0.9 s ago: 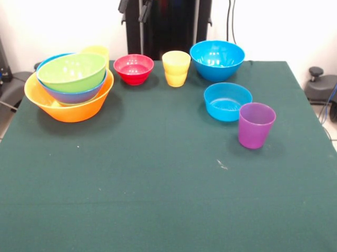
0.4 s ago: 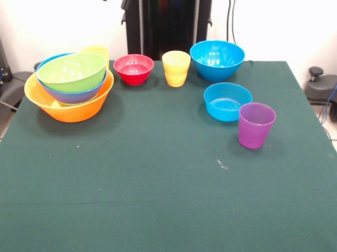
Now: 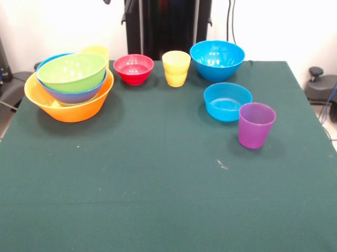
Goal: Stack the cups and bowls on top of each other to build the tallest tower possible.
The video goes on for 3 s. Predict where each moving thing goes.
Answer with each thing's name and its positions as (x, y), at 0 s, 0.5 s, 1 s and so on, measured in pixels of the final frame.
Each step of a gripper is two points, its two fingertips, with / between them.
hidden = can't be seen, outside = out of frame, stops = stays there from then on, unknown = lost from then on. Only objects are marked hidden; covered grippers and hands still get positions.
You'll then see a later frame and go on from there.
robot gripper: (106, 3)/(128, 12) (108, 10)/(131, 19) (105, 23)/(130, 33) (107, 33)/(131, 44) (112, 36)/(134, 48) (117, 35)/(138, 47) (119, 34)/(140, 46)

